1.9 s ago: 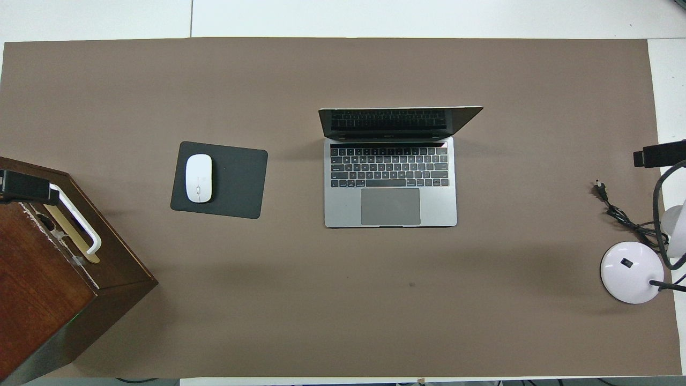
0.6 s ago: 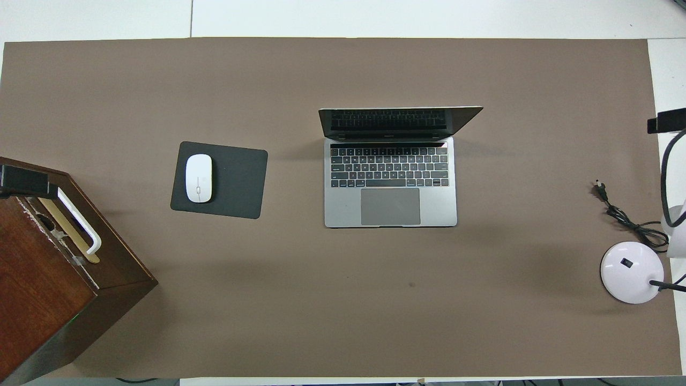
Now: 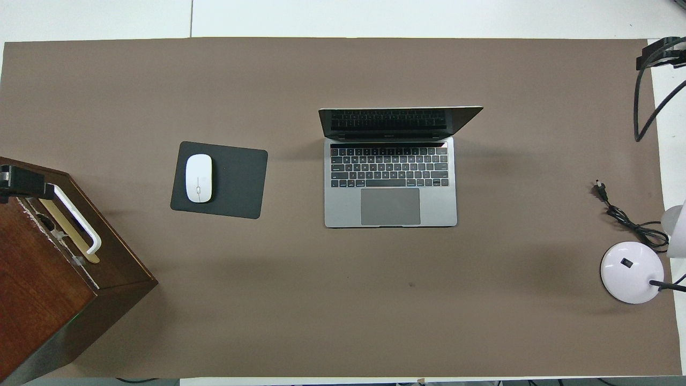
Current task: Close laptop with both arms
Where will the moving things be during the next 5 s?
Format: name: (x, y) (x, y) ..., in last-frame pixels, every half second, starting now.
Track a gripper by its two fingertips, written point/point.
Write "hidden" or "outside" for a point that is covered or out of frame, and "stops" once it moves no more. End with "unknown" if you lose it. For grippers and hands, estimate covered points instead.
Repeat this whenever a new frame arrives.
robot's left gripper: (48, 192)/outside (29, 192)/(28, 192) (74, 175)/(73, 175) (163, 166)/(162, 166) (234, 184)/(233, 184) (273, 198)/(272, 198) (308, 201)/(307, 201) (315, 199)/(314, 199) (325, 196)/(324, 196) (332, 199)/(332, 199) (335, 203)/(334, 203)
robot's right gripper: (678, 60)/(642, 62) (647, 46)/(647, 46) (650, 37)/(650, 37) (630, 22)/(629, 22) (566, 14)/(566, 14) (503, 18)/(503, 18) (441, 34)/(440, 34) (419, 43)/(419, 43) (411, 65)/(411, 65) (405, 92)/(405, 92) (405, 108)/(405, 108)

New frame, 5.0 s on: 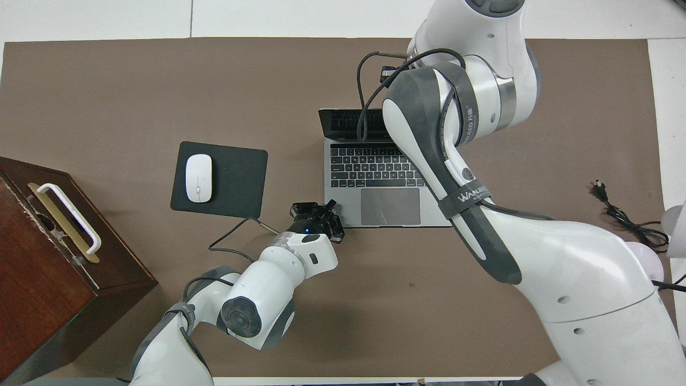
silver laptop: (392, 167) (392, 173) (392, 178) stops
robot's right gripper: (405, 108)/(405, 107) (409, 118)/(409, 117) (410, 132)/(410, 132) (405, 146)/(404, 146) (403, 151)/(403, 151) (404, 152)/(404, 152) (404, 153)/(403, 153) (404, 153)/(403, 153) (405, 153)/(405, 153) (442, 146)/(442, 146) (581, 128)/(580, 128)

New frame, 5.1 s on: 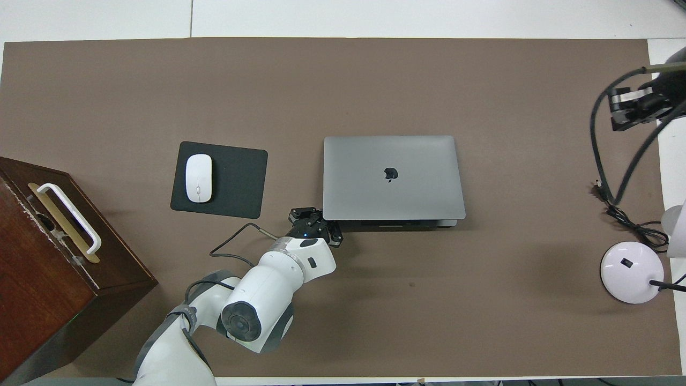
robot's left gripper: (332, 207)/(332, 206) (331, 210)/(331, 209) (328, 219)/(328, 218) (313, 239)/(313, 239) (265, 249)/(265, 249) (205, 229)/(204, 229) (136, 215)/(126, 214) (104, 207)/(55, 208) (63, 185)/(6, 190) (59, 176)/(3, 182) (68, 174)/(14, 182)
robot's right gripper: (613, 124)/(613, 124) outside (672, 129)/(672, 129) (656, 159)/(633, 161) (659, 155)/(601, 162) (663, 151)/(602, 159) (672, 152)/(609, 160) (673, 169)/(611, 177) (681, 171)/(618, 178) stops

